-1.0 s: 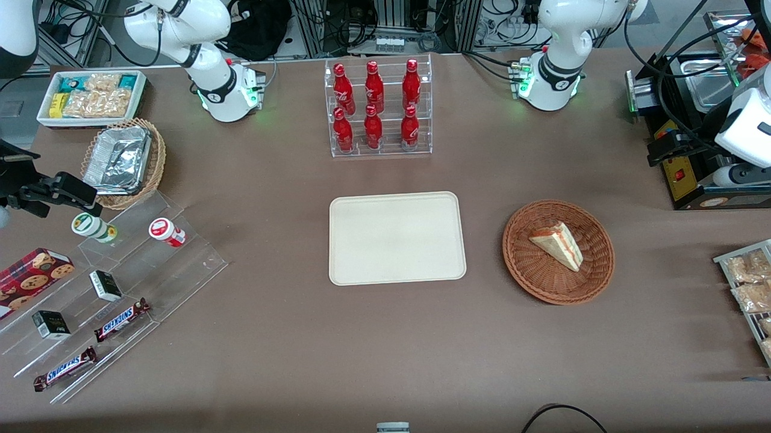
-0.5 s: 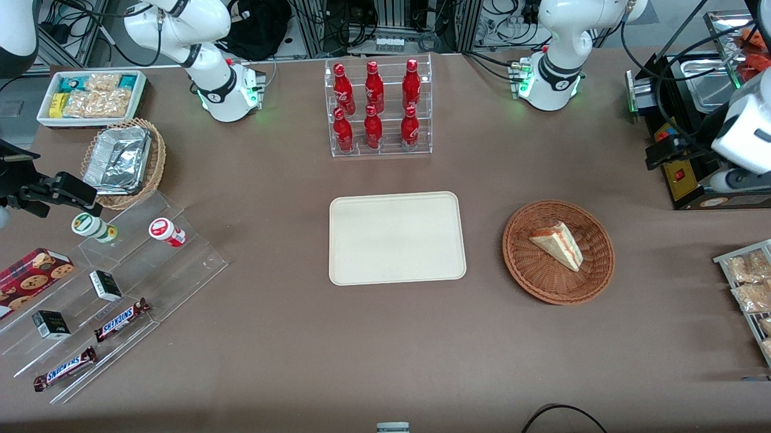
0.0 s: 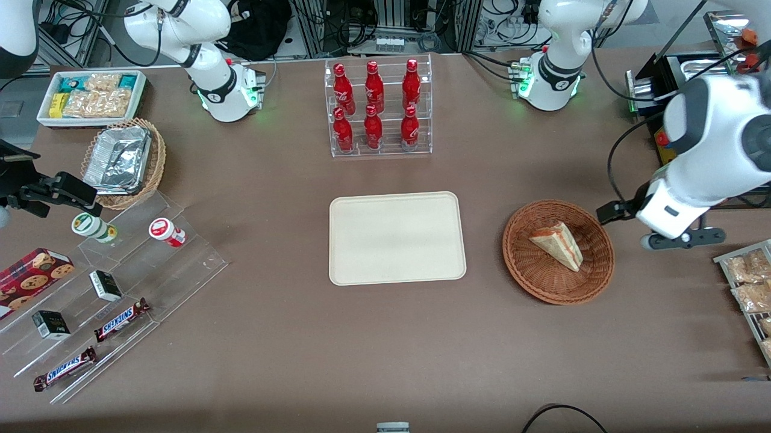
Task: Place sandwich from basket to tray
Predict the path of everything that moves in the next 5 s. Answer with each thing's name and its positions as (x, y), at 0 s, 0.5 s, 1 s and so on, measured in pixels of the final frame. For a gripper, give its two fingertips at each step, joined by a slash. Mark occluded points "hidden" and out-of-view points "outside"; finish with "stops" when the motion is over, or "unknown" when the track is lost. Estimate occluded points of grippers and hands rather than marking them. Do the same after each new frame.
triangular sandwich: (558, 245) (558, 245) (558, 245) (558, 245) (560, 246) (538, 240) (496, 234) (433, 237) (405, 239) (398, 235) (395, 233)
gripper: (604, 220)/(645, 215) (574, 239)/(603, 221) (563, 239)/(583, 215) (553, 245)/(571, 221) (554, 240)/(562, 230) (568, 227)/(572, 223) (485, 215)/(490, 212) (426, 220)/(431, 218) (401, 223)/(406, 222) (394, 221)/(400, 220) (379, 223)/(408, 219)

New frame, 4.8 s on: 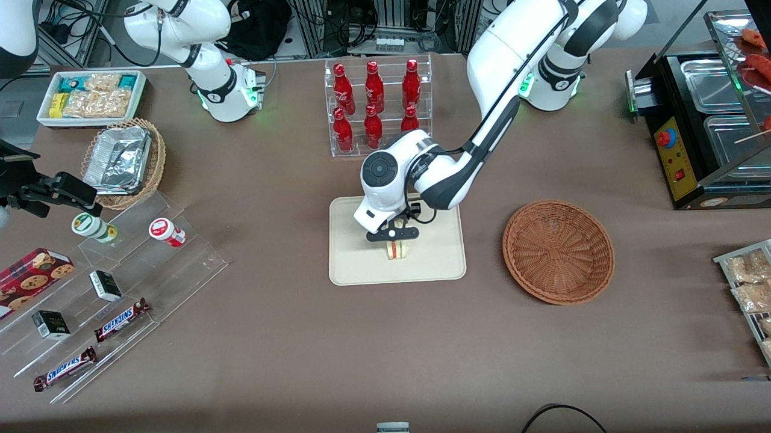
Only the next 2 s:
gripper: (387, 222)/(405, 220) (393, 215)/(428, 206) (482, 215)/(520, 196) (571, 188)/(616, 174) (636, 153)/(685, 150)

